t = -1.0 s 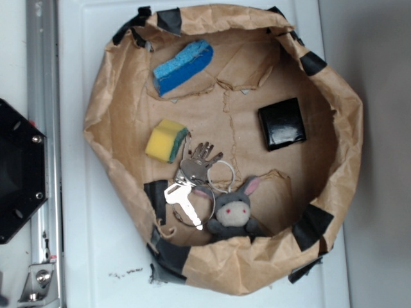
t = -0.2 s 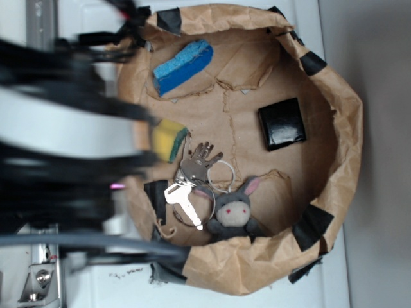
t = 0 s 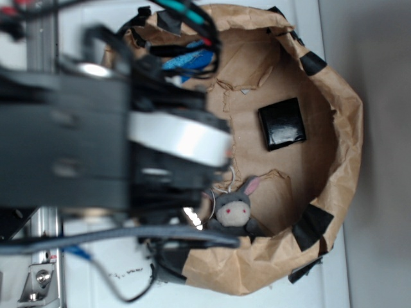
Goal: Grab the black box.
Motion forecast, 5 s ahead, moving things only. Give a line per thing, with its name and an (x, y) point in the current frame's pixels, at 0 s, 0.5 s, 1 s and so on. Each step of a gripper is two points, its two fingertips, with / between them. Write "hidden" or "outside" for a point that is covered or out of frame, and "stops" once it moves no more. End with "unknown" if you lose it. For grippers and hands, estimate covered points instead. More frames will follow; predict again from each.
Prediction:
robot's right gripper: (166, 117)/(167, 197) (214, 114)/(211, 186) (227, 116)/(225, 183) (264, 113)/(266, 171) (266, 107)/(268, 165) (278, 105)/(281, 163) (288, 103)/(290, 157) (284, 100)/(286, 153) (264, 100)/(267, 152) (248, 101)/(246, 156) (245, 105)/(246, 162)

